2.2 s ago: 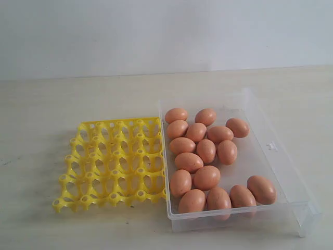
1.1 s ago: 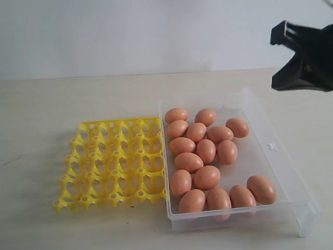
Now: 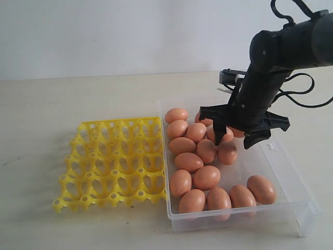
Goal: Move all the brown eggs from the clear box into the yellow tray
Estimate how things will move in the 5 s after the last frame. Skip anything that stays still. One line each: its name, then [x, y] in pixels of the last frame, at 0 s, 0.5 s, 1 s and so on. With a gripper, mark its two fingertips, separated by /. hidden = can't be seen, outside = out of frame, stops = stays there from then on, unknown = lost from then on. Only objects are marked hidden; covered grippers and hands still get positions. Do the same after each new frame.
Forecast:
brown egg: [227, 152] [207, 115] [191, 86] hidden [77, 108] [77, 115] [82, 120] [86, 129] stops
robot's right gripper: [216, 141]/[245, 145] [217, 150]/[240, 152] [153, 70]/[173, 64] [90, 82]/[112, 76] [65, 114]/[86, 108] [64, 120]/[83, 113] [73, 124]/[92, 115] [85, 111]/[109, 102] [212, 89]/[212, 89] [203, 147]/[231, 136] [192, 153]/[217, 143]

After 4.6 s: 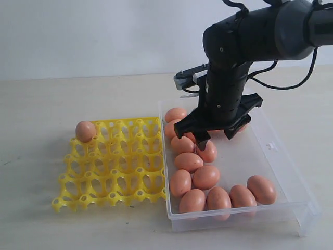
brown egg: [207, 150] [208, 152] [172, 135] [136, 118] [107, 107] [104, 120] [105, 129] stops
brown egg: [207, 178] [205, 177] [204, 176] [204, 176] [203, 176] [203, 176] [203, 176] [203, 176] [203, 176] [205, 175] [177, 147]
robot's right gripper: [199, 146]/[226, 136] [193, 155]/[218, 145] [189, 134]/[209, 126] [117, 68]/[139, 62] [95, 115]/[114, 110] [92, 123]/[111, 117] [116, 85]/[129, 81] [211, 121]/[213, 121] [190, 166]/[220, 165] [188, 176]/[214, 176] [173, 120]/[196, 117]

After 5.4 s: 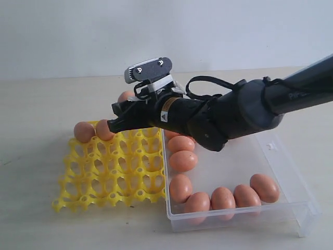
brown egg: [127, 101] [126, 117] [127, 124] [129, 127] stops
robot's right gripper: [116, 108]/[136, 100] [115, 124]/[134, 115] [117, 130]/[135, 120] [128, 94]/[147, 85] [205, 133]/[207, 131] [192, 161]/[190, 140] [186, 169]/[180, 143] [180, 181]/[175, 154] [176, 152]/[178, 129] [143, 86]/[163, 79] [126, 109]/[145, 107]

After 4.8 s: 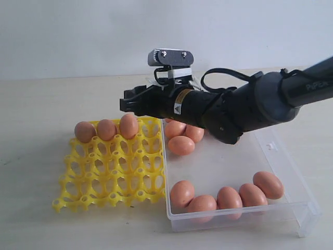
brown egg: hidden hidden [147, 112] [149, 124] [149, 127] [149, 127] [149, 127] hidden [149, 127] stops
brown egg: [181, 145] [181, 145] [181, 145] [181, 145] [181, 145] [181, 145] hidden hidden [182, 145] [182, 145] [134, 138]
robot's right gripper: [126, 97]/[145, 96] [131, 113]/[149, 109] [136, 113]/[153, 107] [133, 117]/[156, 111] [194, 84]/[195, 83] [182, 153]/[187, 125] [171, 155]/[174, 129] [173, 161]/[174, 135] [184, 160]/[184, 137] [183, 159]/[183, 137] [117, 91]/[137, 75]

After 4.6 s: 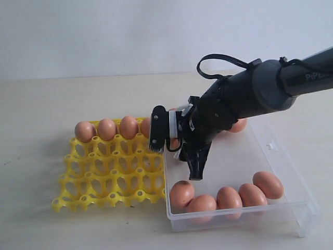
brown egg: [182, 145] [123, 136] [63, 128] [71, 132] [78, 140] [81, 148] stops
brown egg: hidden hidden hidden hidden hidden hidden [195, 132] [195, 132] [190, 129] [166, 114] [142, 99]
robot's right gripper: [184, 158]/[184, 136] [98, 106]/[119, 93] [50, 138]/[74, 129] [55, 128]/[77, 121] [66, 142]/[91, 134] [109, 86]/[112, 85] [211, 106]/[214, 105] [187, 126]/[213, 129] [181, 128]/[205, 135] [181, 127]/[200, 132] [174, 92]/[195, 92]

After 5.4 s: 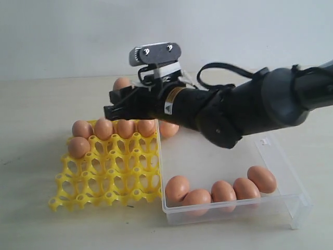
brown egg: [122, 87] [102, 122] [101, 128] [97, 142] [100, 144] stops
brown egg: hidden hidden hidden hidden hidden [229, 119] [229, 119] [229, 119] [229, 119] [192, 110] [130, 96]
robot's right gripper: [111, 98]/[132, 92] [91, 129]/[111, 123] [90, 134]/[109, 130] [87, 144]/[110, 134] [111, 98]/[128, 91] [236, 88]/[245, 86] [214, 110]/[237, 109] [219, 109]/[242, 109] [218, 110]/[240, 111] [220, 121]/[241, 120] [121, 105]/[142, 99]

